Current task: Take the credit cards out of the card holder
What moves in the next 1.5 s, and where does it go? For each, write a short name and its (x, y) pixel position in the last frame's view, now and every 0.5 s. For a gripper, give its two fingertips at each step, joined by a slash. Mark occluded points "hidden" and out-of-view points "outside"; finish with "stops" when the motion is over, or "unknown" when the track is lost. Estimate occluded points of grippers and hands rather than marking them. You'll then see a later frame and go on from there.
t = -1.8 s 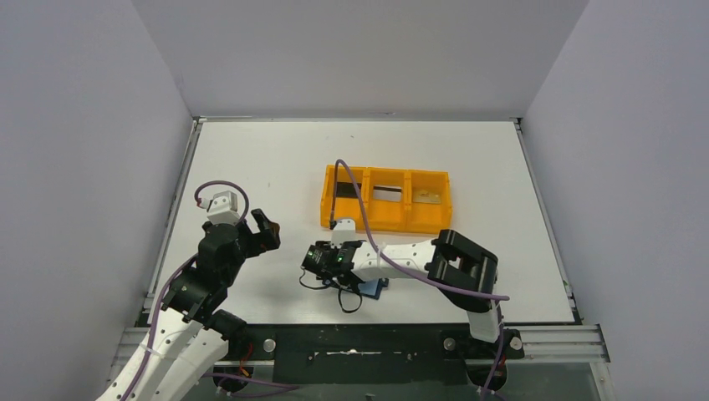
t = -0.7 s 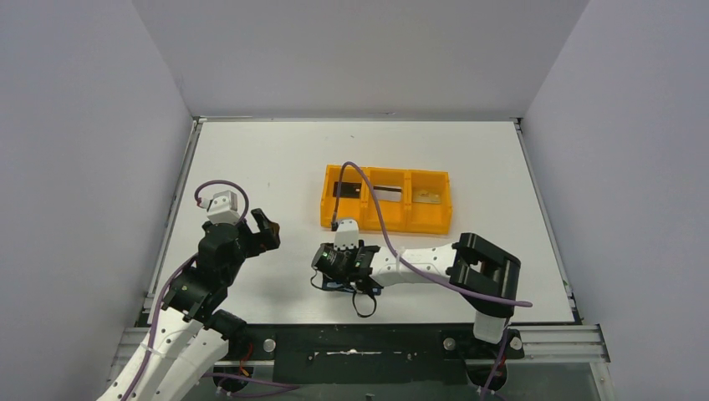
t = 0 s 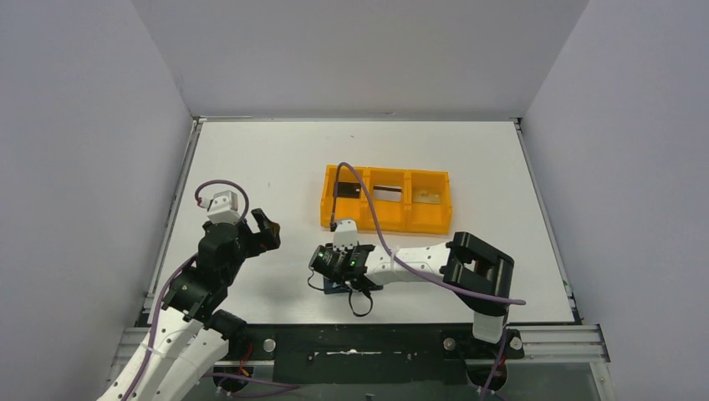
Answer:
robot's left gripper: (248, 231)/(277, 225) (249, 232)/(278, 225) (250, 233)/(279, 226) (223, 212)/(254, 195)
robot's right gripper: (337, 270)/(344, 270) (325, 269)/(345, 265) (344, 229)/(376, 229) (438, 182)/(473, 194)

